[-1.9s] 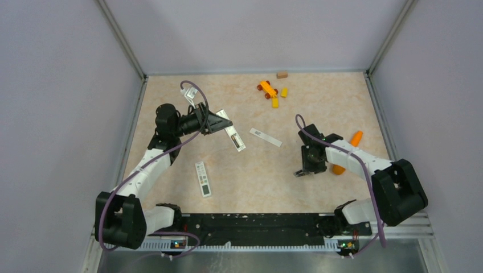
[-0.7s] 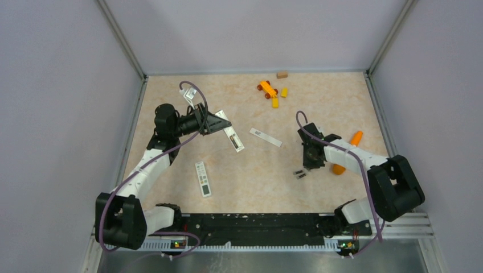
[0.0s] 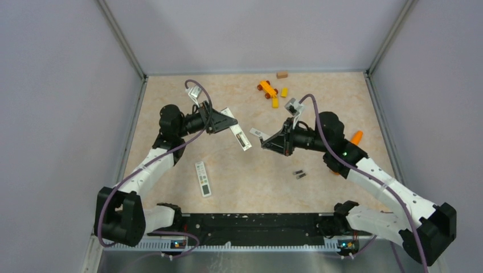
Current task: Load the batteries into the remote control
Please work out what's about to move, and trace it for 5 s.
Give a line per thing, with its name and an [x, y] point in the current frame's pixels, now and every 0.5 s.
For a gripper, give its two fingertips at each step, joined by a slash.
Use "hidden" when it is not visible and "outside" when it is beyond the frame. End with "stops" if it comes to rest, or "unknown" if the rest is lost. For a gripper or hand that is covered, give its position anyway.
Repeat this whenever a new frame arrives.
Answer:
small dark battery: [262, 142] [254, 136] [253, 142] [250, 142] [249, 142] [248, 140] [246, 137] [245, 135] [244, 131] stops
robot's right gripper: [262, 143]/[262, 143] [254, 139]/[255, 138] [253, 144]/[254, 144] [251, 144]/[252, 144] [252, 145]/[254, 143] [251, 142]/[253, 141] [246, 139]/[252, 137] [240, 135]/[258, 130] [247, 130]/[259, 132] [248, 123]/[255, 127] [250, 126]/[254, 129]

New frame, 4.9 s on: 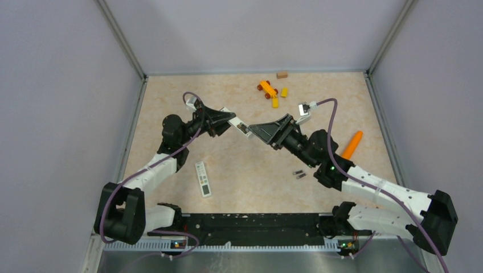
white remote control body: [237, 123] [236, 123] [236, 123] [235, 123] [235, 124] [235, 124] [236, 127] [243, 137] [249, 147] stops
small dark battery: [244, 128] [244, 128] [243, 128] [243, 129] [242, 130] [242, 132] [243, 135] [249, 146] [255, 156] stops
robot's left gripper: [236, 117]/[234, 113] [235, 117]/[234, 113] [235, 117]/[234, 112] [235, 117]/[234, 113] [235, 117]/[234, 113] [234, 118]/[234, 114] [233, 119]/[233, 116] [244, 133]/[245, 131] [251, 139]/[252, 139] stops
robot's right gripper: [250, 126]/[254, 129] [248, 128]/[252, 131] [247, 129]/[251, 132] [244, 130]/[247, 133] [243, 128]/[250, 134] [244, 130]/[246, 132] [252, 127]/[262, 131] [257, 144]/[267, 141] [258, 157]/[262, 153] [257, 159]/[258, 157] [257, 158]/[259, 156]

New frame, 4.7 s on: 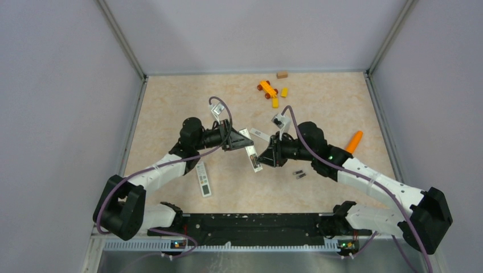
white remote control body: [251, 150] [246, 150] [242, 150] [241, 150] [239, 150] stops
small dark battery: [255, 160] [252, 158] [249, 156] [250, 155] hidden hidden hidden hidden [246, 155] stops
robot's left gripper: [252, 143]/[253, 142] [250, 143]/[251, 142] [238, 143]/[240, 140] [240, 146]/[242, 143] [231, 152]/[236, 147] [224, 155]/[231, 149] [213, 145]/[220, 138] [207, 144]/[213, 136] [201, 144]/[206, 135] [196, 149]/[206, 136] [193, 143]/[205, 130]
robot's right gripper: [256, 159]/[258, 158] [257, 158]/[260, 155] [260, 148]/[271, 144] [266, 149]/[277, 147] [269, 153]/[281, 152] [257, 151]/[268, 148] [239, 143]/[245, 137] [234, 153]/[238, 146] [234, 158]/[239, 150] [248, 134]/[257, 125] [252, 134]/[260, 126]

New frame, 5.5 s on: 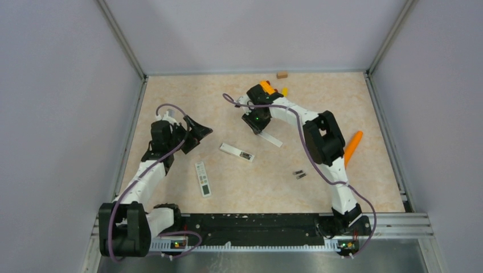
white remote back cover: [267, 137] [268, 139] [267, 143] [261, 148] [258, 148] [253, 142] [245, 135] [243, 133] [242, 131] [239, 140] [237, 149]
robot's left gripper: [200, 141]/[211, 130] [212, 138]/[220, 128] [231, 142]/[238, 133] [241, 138]/[244, 133] [245, 135]/[245, 135] [236, 127]/[236, 127] [230, 122]/[230, 122] [227, 121]/[227, 121] [226, 120]/[226, 120] [222, 128]/[225, 122] [209, 143]/[219, 135]
robot's right gripper: [256, 133]/[259, 129] [257, 136]/[260, 133] [254, 136]/[257, 133] [246, 142]/[248, 139] [244, 143]/[247, 137] [256, 131]/[270, 129] [258, 130]/[263, 136] [256, 129]/[261, 136] [256, 132]/[259, 135] [251, 139]/[251, 139] [245, 149]/[245, 149]

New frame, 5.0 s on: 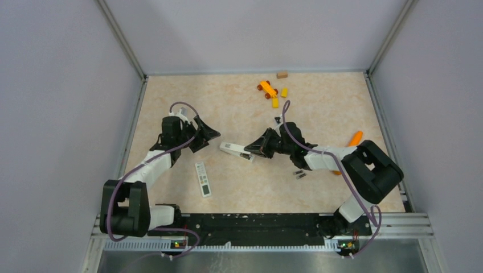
robot's left gripper: [209, 142]/[219, 133] [211, 147]/[218, 142] [212, 147]/[219, 142] [213, 147]/[219, 142] [213, 147]/[220, 142] [215, 149]/[221, 144] [216, 149]/[221, 145] [216, 149]/[221, 144] [216, 149]/[221, 144] [216, 147]/[222, 143] [219, 147]/[225, 142]
robot's right gripper: [245, 149]/[245, 149] [243, 149]/[244, 149] [246, 151]/[246, 151] [245, 150]/[245, 150] [247, 148]/[247, 148] [248, 149]/[248, 149] [247, 148]/[247, 149] [248, 151]/[248, 151] [251, 152]/[251, 153] stops

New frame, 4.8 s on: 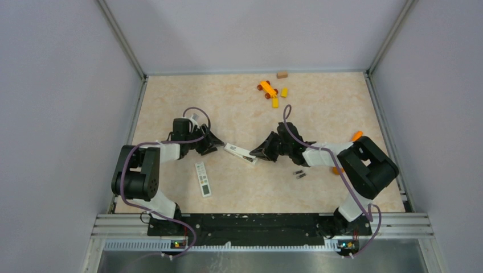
robot's left gripper: [218, 148]/[224, 143] [220, 145]/[227, 141] [222, 145]/[229, 143] [226, 147]/[230, 145] [227, 146]/[230, 145] [227, 146]/[230, 145] [227, 146]/[230, 145] [227, 146]/[230, 145] [229, 150]/[231, 149] stops
robot's right gripper: [252, 154]/[252, 154] [253, 155]/[253, 156] [252, 156]/[253, 157] [251, 159]/[251, 160] [252, 160]/[255, 164] [255, 161]/[262, 168] [256, 164]/[258, 166] [252, 162]/[259, 168] [251, 156]/[262, 162] [255, 150]/[271, 154] [259, 150]/[265, 151]

